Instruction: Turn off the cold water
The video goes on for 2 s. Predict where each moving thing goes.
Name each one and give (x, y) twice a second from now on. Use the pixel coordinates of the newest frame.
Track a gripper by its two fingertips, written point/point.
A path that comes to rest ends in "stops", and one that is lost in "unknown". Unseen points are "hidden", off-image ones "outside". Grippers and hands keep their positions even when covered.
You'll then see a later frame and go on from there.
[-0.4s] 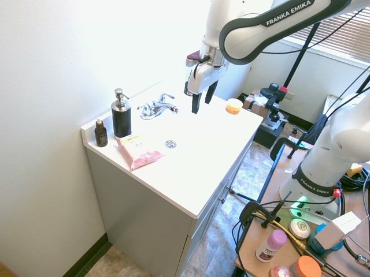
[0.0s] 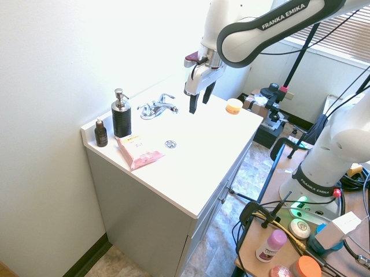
robot gripper: (192, 113)/(205, 103) (175, 107)/(191, 99) (172, 103)/(188, 95) (170, 98)/(186, 91) (168, 95)/(184, 88)

